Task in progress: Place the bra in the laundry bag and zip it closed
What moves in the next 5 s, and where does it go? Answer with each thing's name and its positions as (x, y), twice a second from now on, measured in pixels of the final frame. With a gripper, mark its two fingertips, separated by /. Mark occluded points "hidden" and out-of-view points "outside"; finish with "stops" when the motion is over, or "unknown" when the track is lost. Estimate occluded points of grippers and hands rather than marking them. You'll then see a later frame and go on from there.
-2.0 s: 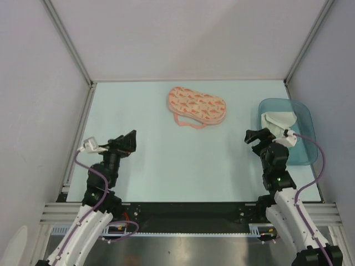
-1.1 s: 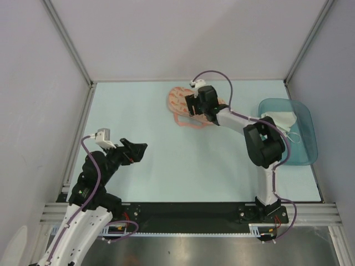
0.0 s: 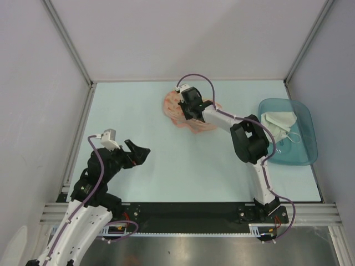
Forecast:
pink patterned laundry bag: (192, 112) (168, 138) (186, 137) (187, 138) (187, 139) (185, 139) (175, 141) stops
pale green bra: (278, 125) (278, 125) (278, 125) (278, 125) (278, 125) (278, 124) (278, 124) (287, 130) (276, 146) (271, 157) (244, 165)
robot's left gripper: (134, 153)/(149, 149) (137, 155)/(150, 150) (143, 156)/(157, 151) (150, 160)/(162, 154) (168, 149)/(179, 145) (154, 146)/(163, 137) (134, 134)/(147, 127) (155, 136)/(169, 134) (154, 140)/(168, 138) (154, 146)/(167, 145) (154, 147)/(168, 145)
robot's right gripper: (187, 114)/(187, 114) (178, 114)/(178, 114) (211, 113)/(222, 120) (274, 120)/(285, 135) (276, 119)/(281, 133) (277, 122)/(280, 131) (281, 126)/(281, 127) (303, 108)/(303, 108) (297, 115)/(297, 115) (279, 135)/(279, 135) (219, 134)/(229, 138)

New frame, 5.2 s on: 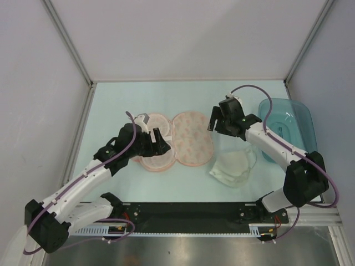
pale green bra: (232, 168) (232, 168) (232, 168) (232, 168) (232, 168) (232, 168) (232, 163) (225, 151) (204, 156) (186, 171) (184, 171)
robot's left gripper: (156, 149)/(170, 147) (201, 151)/(212, 161) (239, 159)/(244, 177) (252, 159)/(256, 177) (238, 163)/(241, 181) (237, 163)/(239, 179) (234, 164)/(235, 165) (229, 139)/(229, 139) (205, 145)/(205, 145) (184, 164)/(184, 164) (184, 161)/(184, 161)
robot's right gripper: (209, 127)/(224, 131) (231, 144)/(248, 153) (266, 163)/(278, 180) (289, 153)/(296, 172) (271, 144)/(282, 160) (270, 144)/(281, 161) (268, 146)/(279, 162) (249, 160)/(266, 167) (210, 173)/(225, 172) (198, 183)/(210, 187) (189, 181)/(199, 189)

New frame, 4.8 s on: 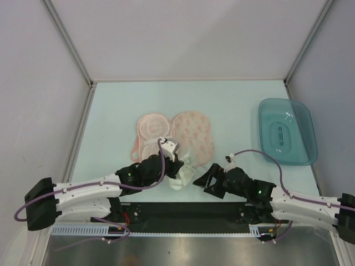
pale green bra: (184, 171) (184, 171) (184, 171) (185, 174) (189, 180) (190, 185) (192, 186) (194, 185) (183, 177) (164, 174) (159, 175)
robot's left gripper: (183, 162)/(183, 162) (183, 161)/(183, 161) (184, 162)/(184, 162) (183, 166)/(184, 167) (173, 169)/(177, 170) (182, 169)/(191, 172) (190, 171)/(200, 175) (188, 172)/(190, 172) (166, 165)/(166, 165) (153, 153)/(153, 153) (154, 161)/(154, 161)
robot's right gripper: (194, 183)/(204, 190) (187, 179)/(195, 186) (189, 176)/(197, 184) (192, 176)/(192, 176) (201, 184)/(201, 184) (203, 189)/(203, 189) (205, 189)/(205, 189) (206, 190)/(206, 190) (202, 189)/(202, 189) (178, 206)/(180, 204) (184, 193)/(190, 181)

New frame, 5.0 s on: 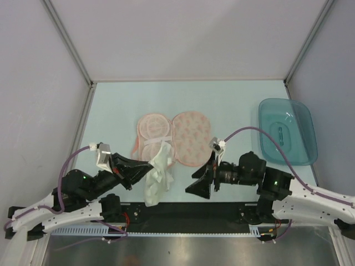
pale green bra: (159, 175) (164, 199) (168, 210) (173, 209) (185, 196) (195, 187) (198, 185) (200, 185) (200, 184) (187, 156) (184, 124)
robot's left gripper: (155, 164)/(155, 164) (167, 193)/(167, 193) (171, 201)/(171, 201) (172, 184)/(168, 205) (155, 171)/(162, 173) (161, 183)/(169, 171) (170, 187)/(176, 170) (182, 189)/(188, 173) (189, 180)/(191, 174) (171, 145)/(171, 145) (180, 105)/(180, 105)
robot's right gripper: (185, 190)/(191, 177) (180, 185)/(178, 164) (177, 201)/(172, 191) (176, 199)/(176, 199) (192, 180)/(192, 180) (203, 175)/(203, 175) (208, 177)/(208, 177) (208, 178)/(208, 178) (208, 178)/(208, 178) (198, 163)/(198, 163) (191, 125)/(191, 125)

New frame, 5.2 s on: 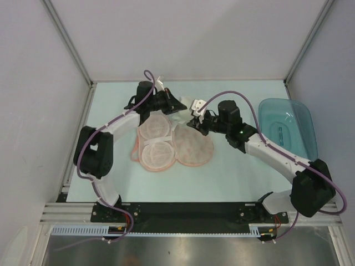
pale green bra: (183, 112) (169, 126) (160, 133) (158, 137) (159, 139) (160, 139) (159, 140) stops
robot's left gripper: (186, 107)/(186, 107) (175, 122)/(175, 122) (162, 127)/(162, 127) (156, 122)/(156, 122) (152, 125)/(152, 125) (149, 128)/(150, 128) (137, 123)/(144, 120) (140, 127)/(146, 125) (146, 128)/(151, 126) (147, 124)/(154, 121) (142, 128)/(151, 123)
robot's right gripper: (188, 124)/(188, 124) (172, 134)/(172, 134) (164, 134)/(164, 134) (156, 141)/(156, 141) (156, 154)/(156, 154) (157, 161)/(157, 159) (159, 159)/(163, 145) (176, 129)/(189, 121) (180, 122)/(188, 122) (162, 113)/(170, 112) (158, 121)/(165, 119)

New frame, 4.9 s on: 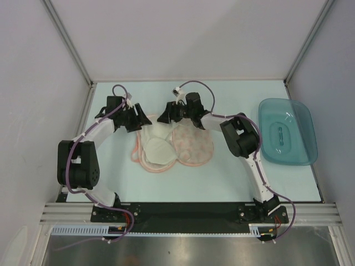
robot's left gripper: (142, 128)/(151, 123) (143, 136)/(152, 131) (140, 132)/(150, 127) (144, 131)/(150, 127) (149, 126)/(149, 126) (150, 125)/(150, 125) (149, 127)/(151, 126) (146, 126)/(150, 123) (140, 130)/(146, 126) (146, 134)/(150, 132) (146, 136)/(150, 134)

